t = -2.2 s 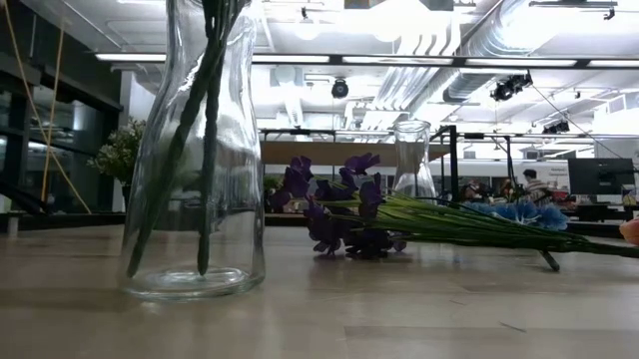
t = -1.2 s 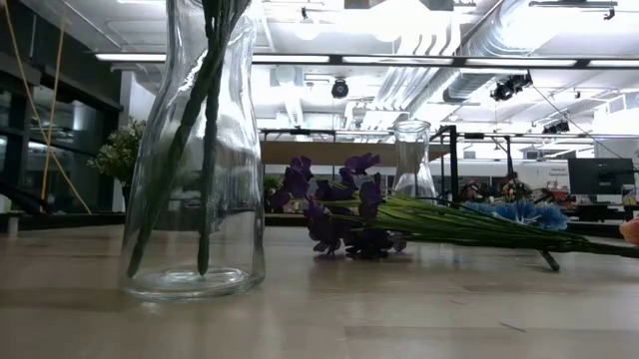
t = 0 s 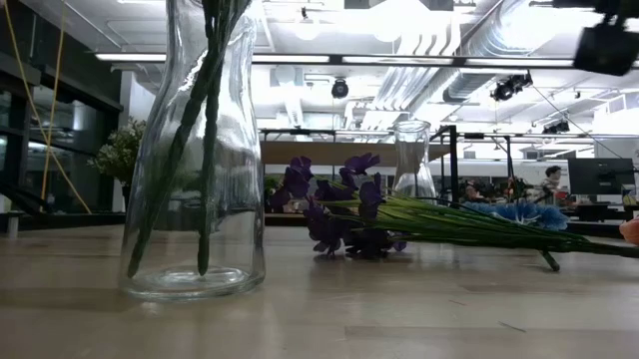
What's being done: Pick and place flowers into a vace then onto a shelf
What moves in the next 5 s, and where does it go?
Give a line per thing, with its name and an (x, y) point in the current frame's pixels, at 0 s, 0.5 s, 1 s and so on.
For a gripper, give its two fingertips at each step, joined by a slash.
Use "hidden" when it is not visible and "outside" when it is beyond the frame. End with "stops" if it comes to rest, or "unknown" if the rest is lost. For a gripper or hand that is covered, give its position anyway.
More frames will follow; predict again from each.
orange tulip with green stem: (630, 231) (630, 231) (630, 231) (630, 231) (630, 231) (630, 231) (630, 231) (630, 231) (624, 230) (615, 229) (605, 227)
robot's right gripper: outside/(592, 50) outside outside outside outside outside outside outside outside outside outside

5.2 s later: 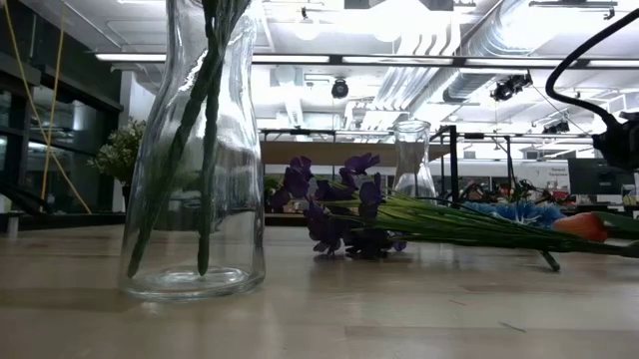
orange tulip with green stem: (601, 226) (598, 218) (603, 182) (569, 76) hidden hidden hidden hidden hidden hidden hidden

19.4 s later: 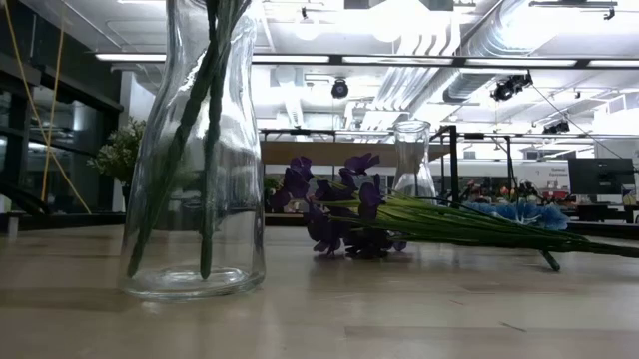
orange tulip with green stem: hidden hidden hidden (200, 27) (193, 41) (203, 89) (201, 116) (197, 125) (199, 134) (203, 142) (203, 142)

